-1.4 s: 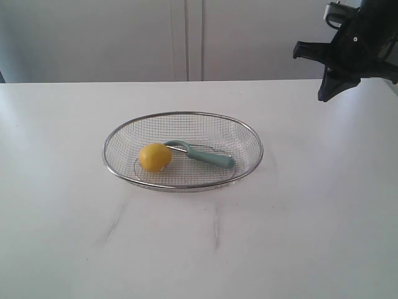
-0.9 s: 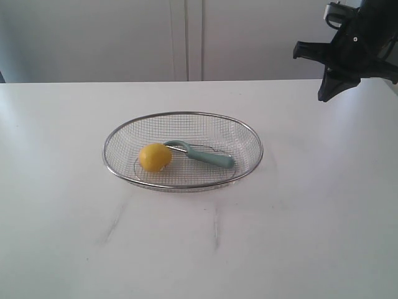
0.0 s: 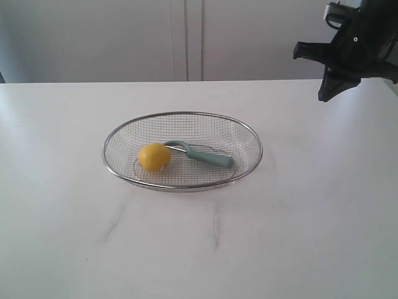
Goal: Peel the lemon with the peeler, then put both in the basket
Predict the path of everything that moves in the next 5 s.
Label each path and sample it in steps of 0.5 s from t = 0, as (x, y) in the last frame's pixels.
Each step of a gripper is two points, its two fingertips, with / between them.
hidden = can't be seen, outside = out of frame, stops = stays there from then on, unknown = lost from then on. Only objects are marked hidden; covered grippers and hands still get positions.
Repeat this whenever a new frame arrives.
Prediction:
robot's right gripper: (322, 99)/(322, 99) (333, 101)/(333, 101) (350, 98)/(350, 98) (383, 54)/(383, 54) outside outside outside outside outside outside outside

